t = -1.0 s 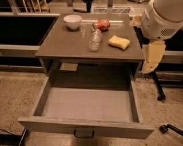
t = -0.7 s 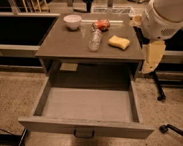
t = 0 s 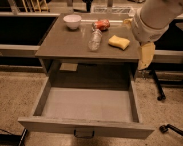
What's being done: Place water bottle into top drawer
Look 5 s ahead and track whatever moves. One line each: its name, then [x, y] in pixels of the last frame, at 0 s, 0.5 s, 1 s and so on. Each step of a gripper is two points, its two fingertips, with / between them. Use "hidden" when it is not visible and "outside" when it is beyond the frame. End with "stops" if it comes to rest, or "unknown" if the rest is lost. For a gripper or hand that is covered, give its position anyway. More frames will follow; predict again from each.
clear plastic water bottle: [96, 40] [96, 40] [96, 40] [96, 40] [96, 40] [96, 40] [96, 40] [97, 40] [99, 39] [108, 42] [116, 52]
robot gripper: [122, 25]/[139, 69] [117, 25]/[137, 66] [110, 27]/[136, 60] [101, 30]/[133, 53] [92, 32]/[125, 49] [86, 35]/[118, 47] [83, 38]/[114, 47] [87, 42]/[106, 47] [90, 40]/[105, 46] [99, 43]/[112, 50] [108, 55]/[119, 63]

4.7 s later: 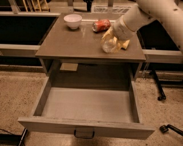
clear plastic water bottle: [111, 43] [119, 57] [112, 64] [100, 66] [98, 66] [93, 78] [91, 84] [93, 88] [94, 93] [94, 96] [94, 102]
robot gripper: [102, 43]/[115, 52] [111, 60]/[121, 69] [106, 70]/[116, 76] [96, 74]/[107, 78] [94, 76]/[104, 78] [92, 89]/[101, 88] [91, 95]/[100, 93] [93, 100]/[101, 96] [94, 105]/[102, 100] [93, 108]/[103, 102] [89, 109]/[106, 99]

